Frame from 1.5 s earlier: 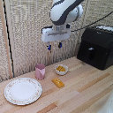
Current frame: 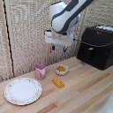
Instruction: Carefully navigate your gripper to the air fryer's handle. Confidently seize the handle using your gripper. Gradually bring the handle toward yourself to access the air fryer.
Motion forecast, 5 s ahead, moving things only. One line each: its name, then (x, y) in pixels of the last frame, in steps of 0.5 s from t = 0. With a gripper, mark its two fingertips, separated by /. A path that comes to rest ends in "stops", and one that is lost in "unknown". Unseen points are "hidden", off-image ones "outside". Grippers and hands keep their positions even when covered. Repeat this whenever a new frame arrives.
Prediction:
gripper: (64, 51)/(55, 49) (67, 53)/(59, 51) (71, 53)/(64, 50) (77, 47)/(70, 45) (84, 45)/(76, 43) (90, 49)/(83, 46) (93, 51)/(86, 49) (94, 52)/(87, 50) (92, 53)/(88, 52) (92, 53)/(88, 52) (91, 54)/(87, 53)

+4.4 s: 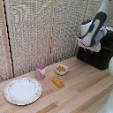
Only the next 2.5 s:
black air fryer basket: (95, 53) (95, 54) (93, 55) (91, 56) (89, 56) (86, 59)
gripper: (92, 53)/(89, 52) (91, 54)/(88, 53) (88, 55)/(85, 54) (85, 56)/(82, 55) (83, 58)/(80, 56) (79, 62)/(75, 60)

